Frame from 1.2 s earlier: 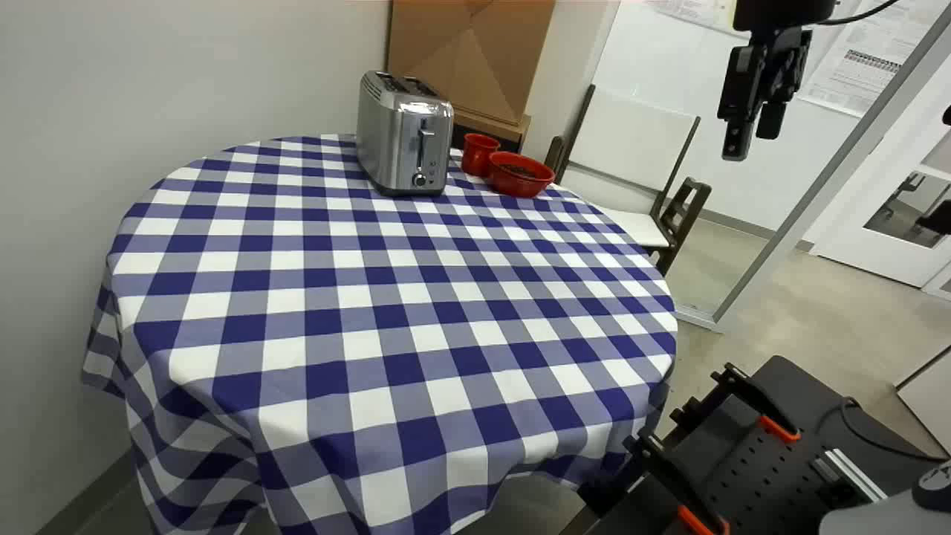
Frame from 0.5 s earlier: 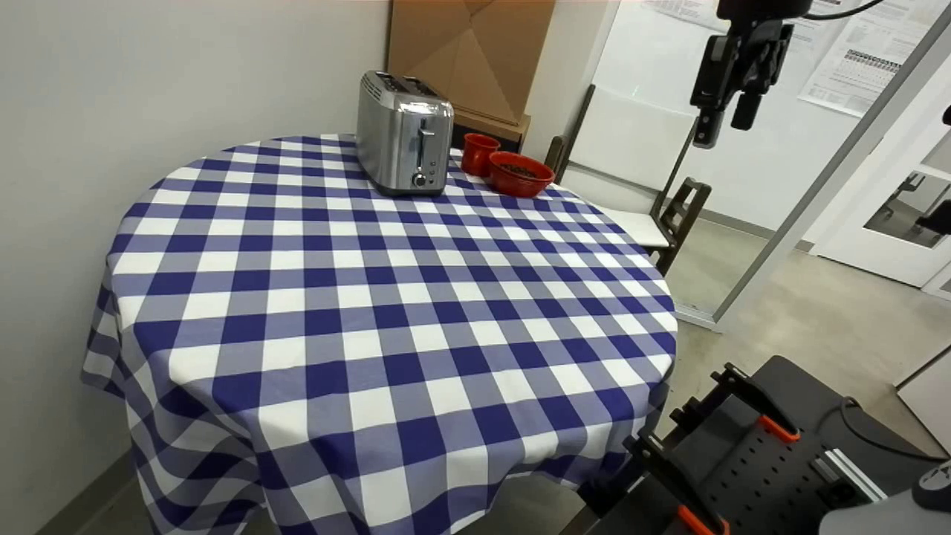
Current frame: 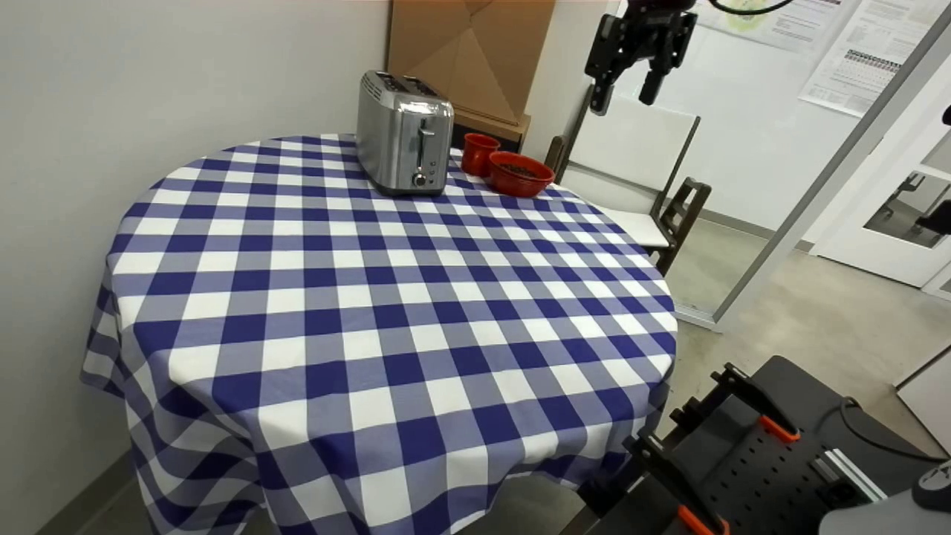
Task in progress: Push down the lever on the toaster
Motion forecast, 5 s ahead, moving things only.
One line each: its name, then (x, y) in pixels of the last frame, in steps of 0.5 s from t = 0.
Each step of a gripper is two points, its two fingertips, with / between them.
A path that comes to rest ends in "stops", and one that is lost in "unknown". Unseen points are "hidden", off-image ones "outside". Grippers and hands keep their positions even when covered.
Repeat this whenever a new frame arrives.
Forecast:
black toaster lever: (426, 134) (426, 134) (426, 134) (426, 134) (426, 134) (426, 136) (425, 149) (422, 163) stops
gripper: (643, 102)/(598, 113) (570, 95)/(526, 103) (509, 94)/(476, 99) (465, 108)/(460, 108) (439, 118)/(438, 118) (430, 124)/(430, 124) (428, 139)/(427, 139) (429, 164)/(428, 165) (436, 171)/(430, 172) (474, 170)/(441, 171) (565, 157)/(520, 159)

